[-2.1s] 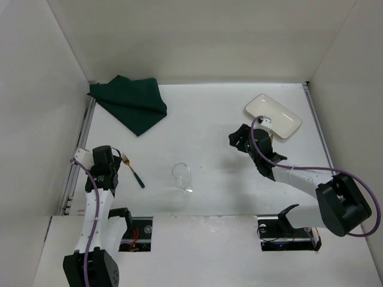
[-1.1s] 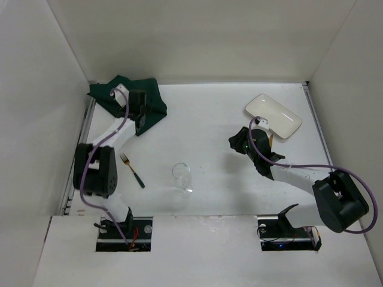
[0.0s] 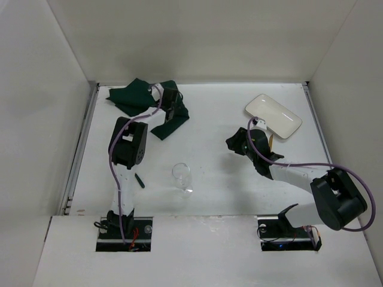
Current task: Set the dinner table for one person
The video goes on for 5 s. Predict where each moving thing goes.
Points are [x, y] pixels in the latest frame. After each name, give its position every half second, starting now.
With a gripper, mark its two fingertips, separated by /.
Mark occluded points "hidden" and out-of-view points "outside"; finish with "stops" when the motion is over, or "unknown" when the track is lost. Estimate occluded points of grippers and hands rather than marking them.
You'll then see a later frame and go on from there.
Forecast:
dark green cloth placemat: [150, 107] [168, 117] [168, 120] [168, 120] [168, 120] [168, 120] [168, 119] [169, 118] [171, 110] [182, 85] [185, 92]
robot's left gripper: [173, 112]/[174, 111] [172, 137]/[177, 134] [146, 151]/[151, 145] [143, 158]/[147, 150] [144, 155]/[148, 147] [145, 155]/[148, 147] [145, 154]/[148, 146] [147, 148]/[148, 147] [139, 126]/[139, 125] [116, 62]/[117, 61] [128, 57]/[129, 56]
robot's right gripper: [227, 140]/[232, 142] [223, 140]/[233, 143] [216, 130]/[225, 135] [202, 115]/[208, 121] [197, 113]/[202, 119] [197, 114]/[198, 116] [198, 116]/[198, 116] [199, 117]/[199, 117] [203, 103]/[203, 103] [236, 42]/[236, 42] [231, 49]/[231, 49]

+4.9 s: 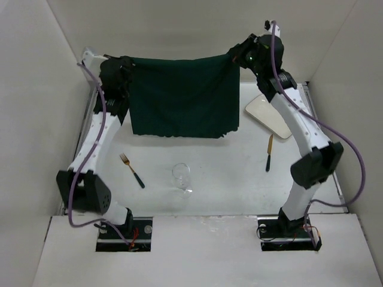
dark green cloth placemat: [184, 97] [188, 66] [195, 108] [197, 124] [195, 130] stops
robot's left gripper: [126, 59]/[126, 57] [137, 64]/[137, 63] [153, 143]/[153, 142] [152, 150]/[153, 150] [150, 160]/[151, 158] [143, 160]/[146, 156] [155, 160]/[159, 156] [151, 162]/[155, 158] [150, 139]/[154, 136] [153, 136]/[154, 136] [154, 143]/[158, 141]
robot's right gripper: [232, 49]/[232, 49] [241, 57]/[241, 57] [236, 139]/[236, 139] [237, 150]/[237, 150] [237, 155]/[237, 155] [243, 151]/[251, 156] [235, 151]/[235, 151] [237, 158]/[239, 159] [222, 133]/[222, 133] [250, 123]/[250, 123] [290, 125]/[294, 132]

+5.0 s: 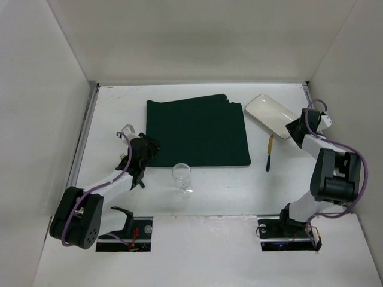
white rectangular plate: [274, 116] [273, 115] [271, 111] [269, 105] [264, 104] [216, 110] [192, 129] [193, 130] [194, 133] stops
robot's right gripper: [290, 126]/[294, 133] [288, 129]/[291, 134] [285, 127]/[287, 130] [283, 121]/[283, 121] [281, 117]/[281, 117] [232, 122]/[232, 122] [216, 131]/[216, 131] [217, 133]/[217, 133] [217, 138]/[217, 138] [217, 131]/[224, 136] [223, 120]/[223, 120]

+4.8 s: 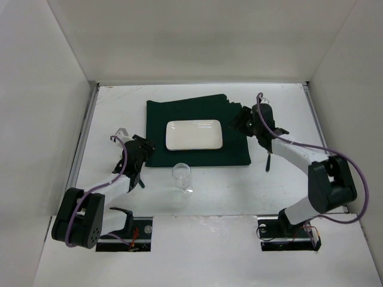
clear wine glass: [183, 179] [183, 179] [183, 179] [183, 179] [183, 179] [183, 179] [191, 162] [218, 117] [240, 104] [238, 102] [237, 100]
robot's right gripper: [229, 124]/[237, 127] [199, 134]/[200, 133] [186, 158]/[191, 154] [187, 166]/[192, 161] [184, 167]/[187, 164] [186, 164]/[186, 164] [192, 156]/[192, 156] [234, 106]/[234, 106] [251, 92]/[251, 92] [250, 86]/[250, 86] [249, 89]/[249, 89]

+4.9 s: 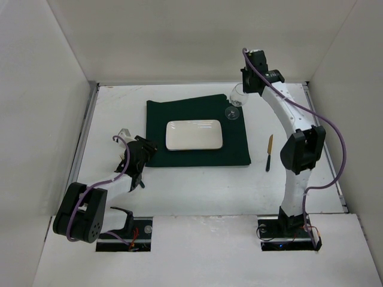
gold knife with dark handle: [269, 153] [269, 153] [269, 153] [269, 153] [269, 153] [269, 153] [266, 150] [245, 141] [232, 138] [230, 140] [230, 141]
robot's right gripper: [249, 89]/[249, 89] [243, 90]/[247, 89] [240, 87]/[247, 86] [244, 82]/[253, 81] [267, 139]/[268, 139] [269, 158]/[272, 160] [268, 158]/[269, 158] [247, 140]/[248, 140] [232, 145]/[233, 145] stops

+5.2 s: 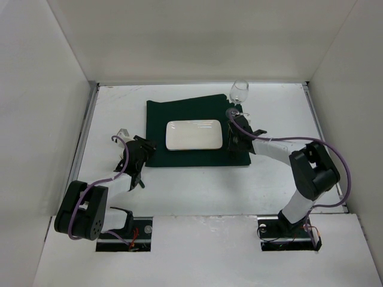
gold fork with dark handle: [133, 170] [133, 170] [133, 170] [133, 170] [135, 166] [140, 151] [153, 139] [156, 140] stops
robot's left gripper: [152, 144]/[155, 141] [146, 142]/[149, 139] [130, 168]/[134, 164] [133, 180]/[138, 176] [135, 178]/[138, 176] [137, 162]/[140, 161] [154, 143]/[156, 143] [156, 147]/[158, 147] [156, 147]/[159, 147] [153, 140]/[159, 139] [118, 155]/[124, 149]
robot's right gripper: [229, 147]/[235, 147] [233, 138]/[233, 138] [236, 138]/[241, 140] [231, 139]/[237, 141] [229, 142]/[235, 143] [228, 141]/[234, 143] [229, 141]/[234, 143] [229, 142]/[234, 143] [229, 142]/[234, 143] [229, 141]/[234, 143] [241, 139]/[245, 140]

